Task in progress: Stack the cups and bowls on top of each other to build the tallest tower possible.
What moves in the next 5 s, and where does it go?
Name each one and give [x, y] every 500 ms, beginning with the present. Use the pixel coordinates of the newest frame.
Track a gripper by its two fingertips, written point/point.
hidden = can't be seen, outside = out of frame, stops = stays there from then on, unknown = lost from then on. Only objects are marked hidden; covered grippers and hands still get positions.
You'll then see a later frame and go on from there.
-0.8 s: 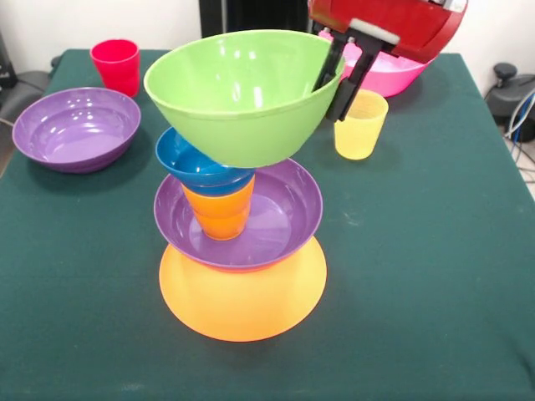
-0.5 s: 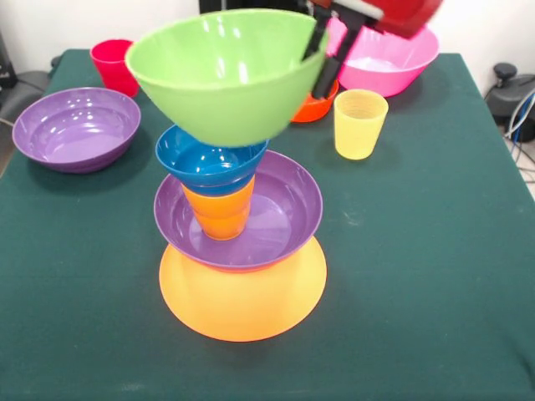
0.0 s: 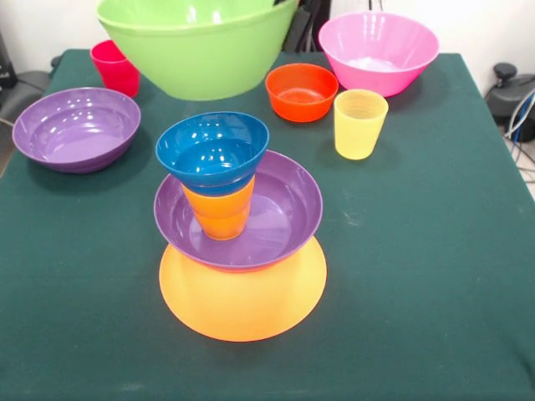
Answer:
large green bowl: [198, 35] [187, 26] [181, 43] [180, 57] [195, 70] [206, 85] [195, 97] [191, 98] [197, 102] [209, 108] [212, 111]
gripper: [287, 47]/[287, 47] [277, 37]/[277, 37] [267, 55]/[267, 55] [263, 69]/[263, 69] [276, 82]/[276, 82] [286, 97]/[286, 97] [274, 108]/[274, 108] [268, 110]/[268, 110] [276, 113]/[276, 113] [289, 119]/[289, 119] [293, 122]/[293, 122]

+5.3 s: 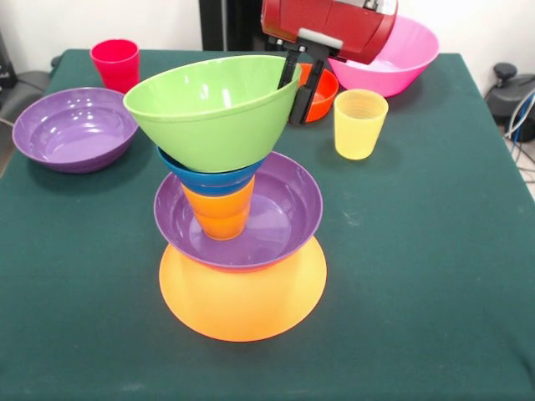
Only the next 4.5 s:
large green bowl: [213, 112] [203, 111] [195, 110] [189, 112] [197, 104] [205, 100] [208, 103] [202, 106] stops
gripper: [293, 122]/[293, 122] [281, 122]/[281, 122] [273, 122]/[273, 122] [267, 124]/[267, 124] [276, 118]/[276, 118] [284, 113]/[284, 113] [287, 120]/[287, 120] [292, 125]/[282, 122] [312, 132]/[270, 120] [314, 131]/[272, 119]

